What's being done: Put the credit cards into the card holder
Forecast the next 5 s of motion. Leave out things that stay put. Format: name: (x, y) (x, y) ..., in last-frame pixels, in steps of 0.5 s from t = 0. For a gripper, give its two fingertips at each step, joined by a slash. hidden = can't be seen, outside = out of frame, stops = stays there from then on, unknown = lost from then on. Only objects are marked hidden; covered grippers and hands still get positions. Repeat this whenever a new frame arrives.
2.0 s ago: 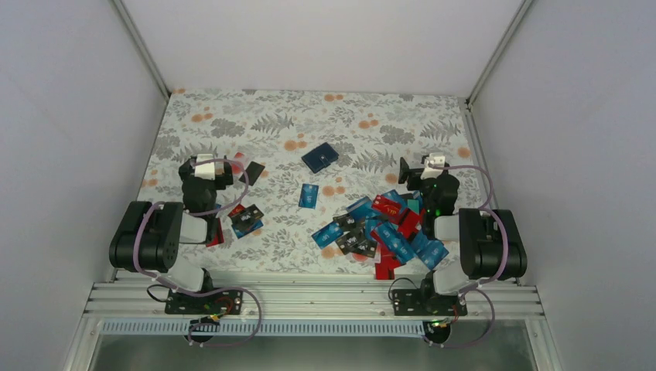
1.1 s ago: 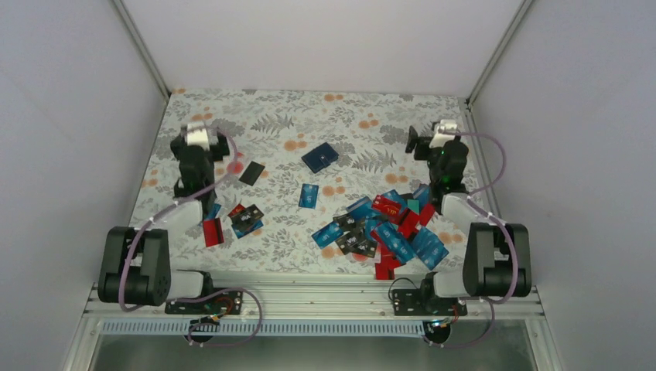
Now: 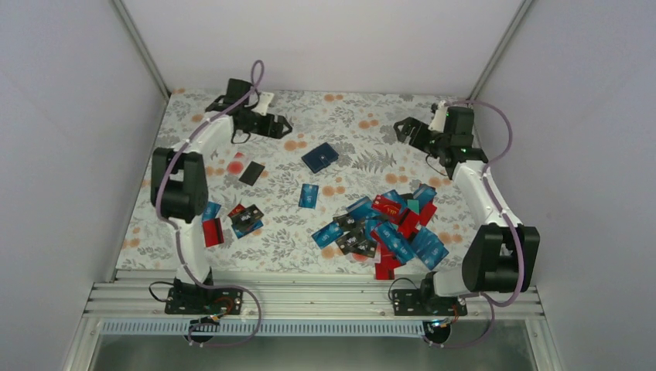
navy card holder: (320, 158) (324, 161) (332, 165) (333, 165) (333, 165) (334, 164) (337, 151) (341, 150) (334, 154) (325, 160) (313, 161)
robot's left gripper: (271, 125)/(291, 129) (302, 148)/(316, 151) (319, 170)/(332, 172) (316, 166)/(329, 167) (318, 163)/(327, 162) (325, 164)/(326, 164) (327, 145)/(328, 145) (331, 143)/(332, 143) (329, 146)/(329, 146) (308, 151)/(318, 157) (309, 165)/(310, 166)
robot's right gripper: (396, 125)/(419, 136) (386, 135)/(407, 145) (384, 138)/(405, 148) (381, 140)/(402, 150) (379, 141)/(400, 150) (372, 144)/(394, 153) (354, 156)/(367, 160) (348, 146)/(356, 149) (345, 146)/(346, 146) (330, 153)/(330, 152) (315, 153)/(315, 152)

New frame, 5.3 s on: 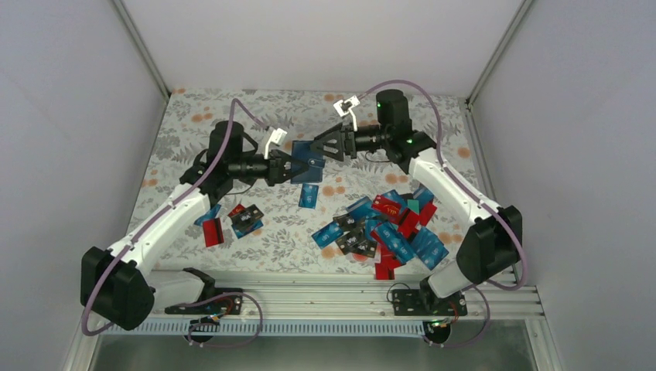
navy card holder: (306, 162) (299, 160) (302, 162) (305, 164) (305, 165) (303, 165) (303, 156) (302, 156) (300, 164) (298, 169) (297, 174)
robot's left gripper: (306, 165)/(306, 166) (296, 161)/(298, 161) (303, 168)/(305, 168) (304, 169)/(306, 169) (302, 170)/(304, 171) (300, 168)/(303, 168) (304, 154)/(307, 154) (298, 161)/(300, 161) (296, 169)/(298, 170) (295, 173)/(297, 173) (294, 177)/(296, 177)
robot's right gripper: (311, 148)/(315, 141) (320, 147)/(342, 147) (308, 159)/(329, 162) (306, 163)/(326, 167) (305, 165)/(324, 168) (304, 163)/(324, 166) (341, 184)/(361, 188) (329, 169)/(346, 169) (307, 168)/(319, 167) (305, 168)/(312, 167) (308, 173)/(309, 173)

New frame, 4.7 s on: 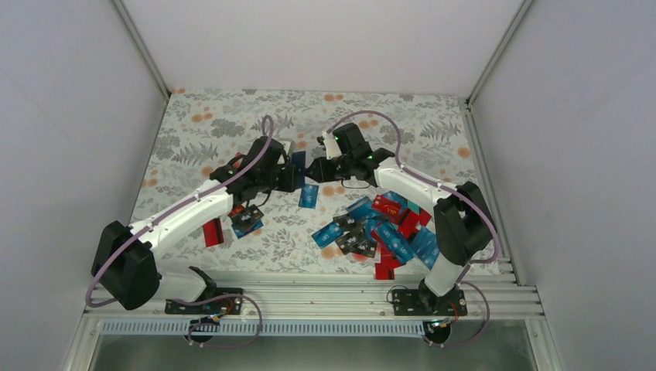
navy card holder: (297, 170) (296, 176) (292, 210) (290, 217) (292, 218) (292, 217) (292, 217) (292, 217) (286, 215) stops
robot's left gripper: (294, 174)/(297, 174) (293, 181)/(295, 181) (288, 215)/(291, 215) (267, 217)/(298, 217) (273, 221)/(303, 225) (274, 215)/(303, 219) (272, 214)/(297, 217) (255, 212)/(278, 211) (242, 214)/(264, 209) (249, 210)/(269, 207) (254, 213)/(273, 210)
robot's right gripper: (306, 173)/(312, 173) (308, 177)/(309, 177) (308, 214)/(309, 214) (308, 218)/(309, 218) (307, 216)/(308, 216) (310, 216)/(311, 216) (311, 216)/(312, 216) (315, 221)/(316, 221) (322, 224)/(324, 223) (315, 216)/(325, 215) (301, 204)/(317, 203)

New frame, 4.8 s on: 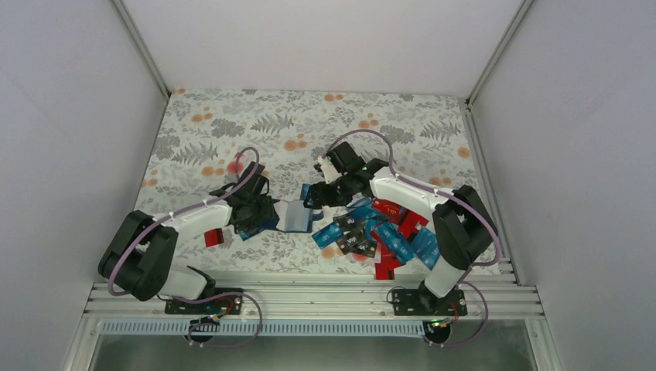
robot's left gripper: (253, 212)/(272, 209) (256, 214)/(273, 211) (257, 215)/(274, 212) (258, 215)/(275, 213) (259, 216)/(275, 214) (257, 213)/(273, 210) (249, 218)/(265, 214) (258, 210)/(273, 207) (285, 198)/(298, 200) (346, 210)/(355, 215) (384, 238)/(391, 244)
robot's right gripper: (305, 205)/(322, 203) (294, 207)/(308, 209) (293, 211)/(306, 214) (291, 212)/(304, 215) (286, 211)/(299, 212) (273, 208)/(285, 210) (266, 213)/(279, 217) (264, 207)/(277, 211) (282, 185)/(298, 187) (370, 197)/(390, 203) (398, 221)/(417, 235)

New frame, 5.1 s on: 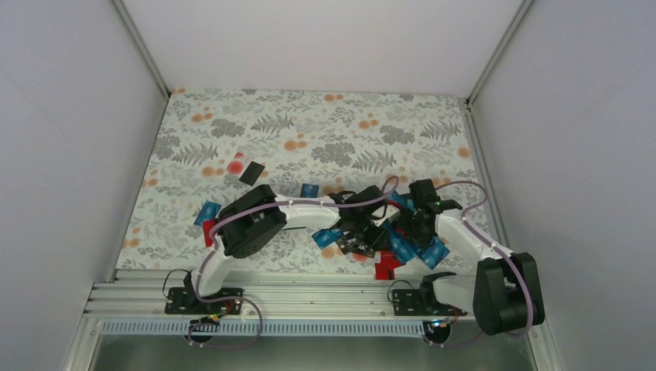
blue credit card: (394, 237) (391, 232) (384, 223) (384, 221) (383, 219) (371, 206) (356, 175) (340, 174) (333, 178) (330, 179) (313, 171)
blue credit card: (402, 248) (397, 246) (388, 244) stops
robot's left gripper: (383, 243)/(390, 249) (380, 231)/(386, 236) (377, 226)/(383, 231) (380, 225)/(385, 229) (380, 225)/(386, 228) (355, 202)/(363, 206) (324, 171)/(334, 176) (318, 181)/(326, 186) (323, 176)/(327, 182) (326, 181)/(326, 181) (309, 173)/(309, 173)
robot's right gripper: (396, 227)/(414, 240) (385, 221)/(399, 233) (385, 225)/(394, 233) (387, 223)/(394, 227) (388, 223)/(389, 224) (374, 204)/(375, 205) (360, 171)/(360, 171) (343, 172)/(343, 171) (335, 177)/(335, 177) (334, 178)/(334, 177) (330, 177)/(342, 174)

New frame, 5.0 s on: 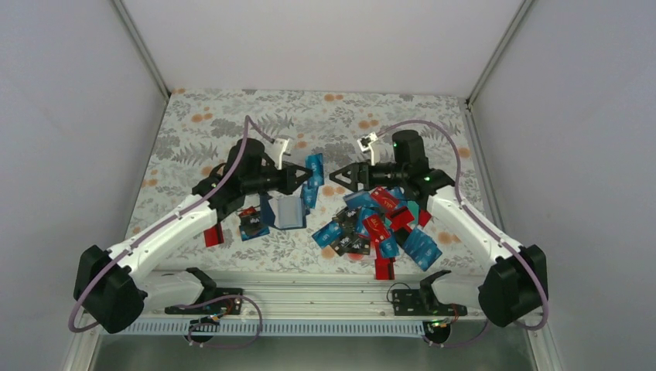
blue credit card: (315, 170) hidden hidden hidden hidden hidden hidden hidden hidden (273, 204) (273, 210)
robot's left gripper: (311, 172)/(311, 172) (286, 199)/(287, 199) (271, 205)/(272, 206) (273, 205)/(273, 205) (285, 200)/(285, 200) (292, 204)/(292, 204) (294, 207)/(294, 207) (281, 205)/(281, 205) (273, 205)/(273, 205) stops
robot's right gripper: (330, 177)/(342, 173) (314, 198)/(328, 197) (298, 204)/(314, 203) (302, 206)/(313, 205) (309, 206)/(310, 206) (307, 204)/(308, 204) (308, 204)/(309, 204) (310, 208)/(312, 208) (312, 209)/(313, 209) (315, 206)/(316, 206) (317, 207)/(318, 207)

